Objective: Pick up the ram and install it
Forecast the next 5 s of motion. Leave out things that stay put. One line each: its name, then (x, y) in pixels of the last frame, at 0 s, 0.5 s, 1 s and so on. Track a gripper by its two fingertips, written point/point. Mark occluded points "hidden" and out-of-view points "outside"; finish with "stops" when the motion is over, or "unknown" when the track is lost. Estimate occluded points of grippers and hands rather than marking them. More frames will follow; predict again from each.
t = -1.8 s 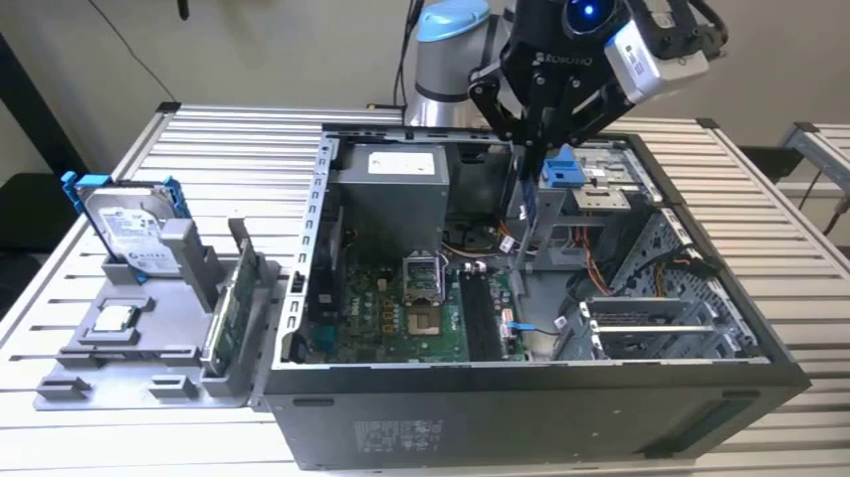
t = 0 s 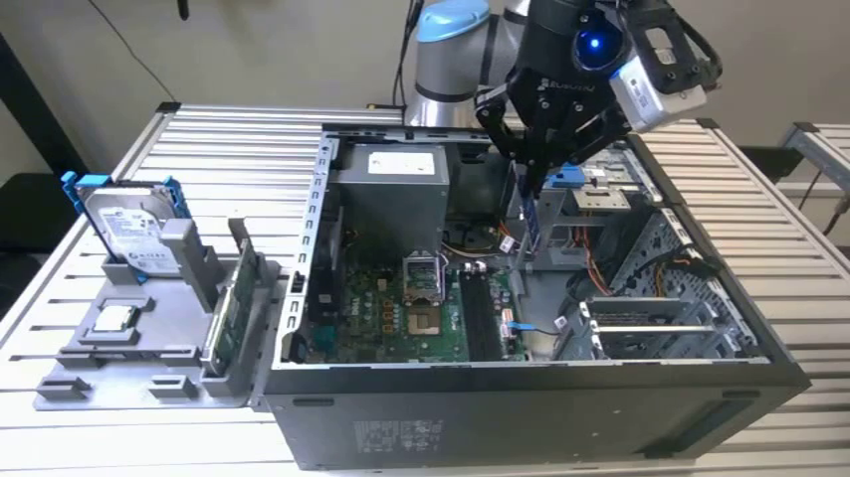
RAM stick: (530, 211) (530, 213) (531, 215) (531, 218) (531, 220) (531, 224) (530, 229) (529, 236) (527, 239) (526, 243) (525, 246)
gripper: (530, 194)/(526, 193) (530, 195)/(526, 194) (530, 196)/(526, 196) (530, 200)/(526, 200) (531, 204)/(528, 204) (531, 209)/(527, 209) (529, 214)/(525, 214) (528, 219)/(524, 219) (526, 224)/(523, 224) (525, 228)/(521, 228) (524, 231)/(520, 231)

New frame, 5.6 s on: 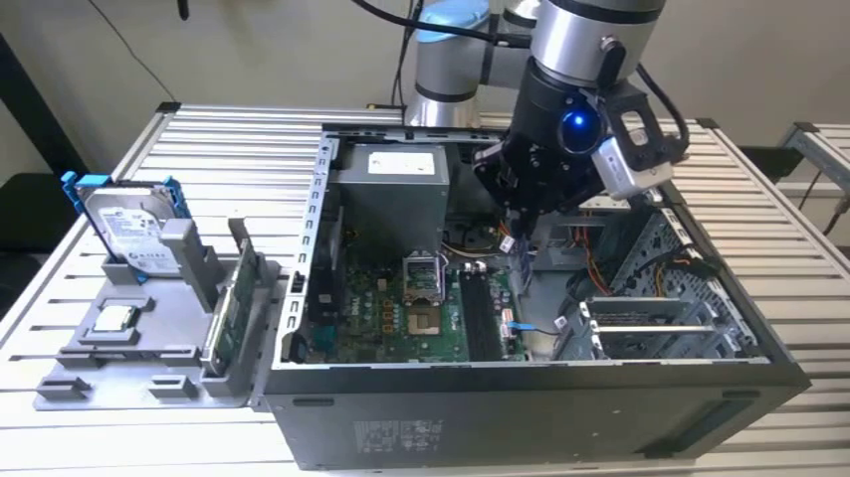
RAM stick: (523, 250) (523, 251) (522, 253) (520, 256) (518, 259) (515, 265) (510, 270) (506, 275) (503, 279) stops
gripper: (523, 234)/(519, 234) (522, 236)/(519, 236) (522, 238)/(518, 238) (521, 240)/(518, 240) (520, 243)/(517, 243) (518, 249)/(514, 248) (511, 253)/(507, 253) (507, 256)/(503, 256) (504, 261)/(500, 261) (502, 266)/(499, 266) (502, 269)/(499, 269)

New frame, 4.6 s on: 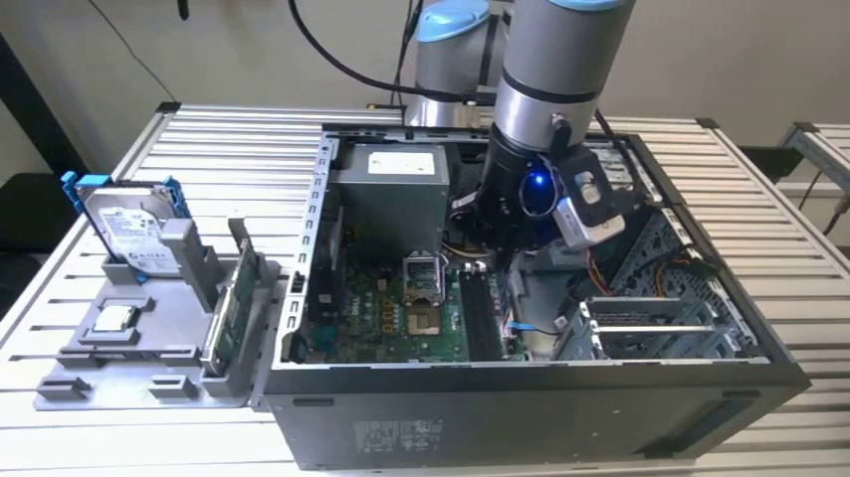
RAM stick: (501, 284) (501, 284) (501, 287) (501, 290) (500, 294) (500, 298) (500, 302) (499, 306) stops
gripper: (502, 267)/(499, 267) (502, 269)/(499, 269) (501, 272)/(498, 271) (501, 275)/(498, 275) (501, 280)/(497, 280) (500, 286)/(496, 286) (498, 292)/(495, 292) (497, 295)/(494, 295) (498, 295)/(495, 296) stops

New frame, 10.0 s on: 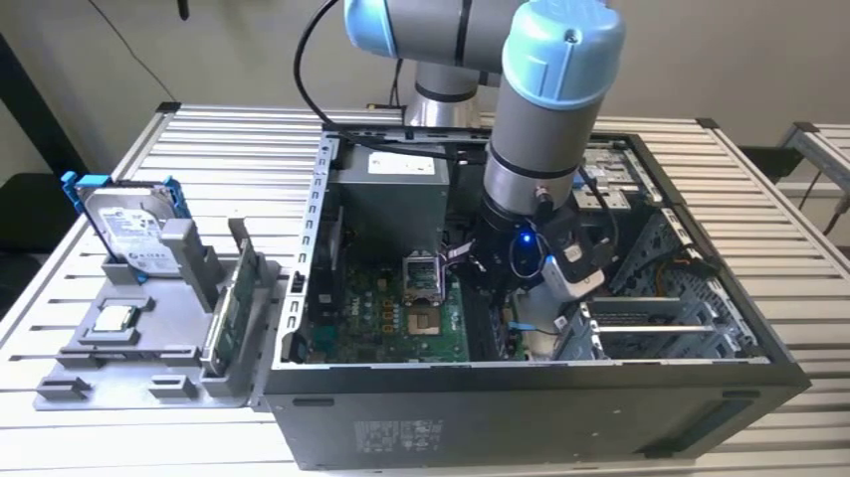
gripper: (496, 305)/(493, 305) (497, 304)/(493, 305) (502, 304)/(487, 305) (506, 294)/(490, 295) (508, 287)/(492, 287) (506, 287)/(494, 287) stops

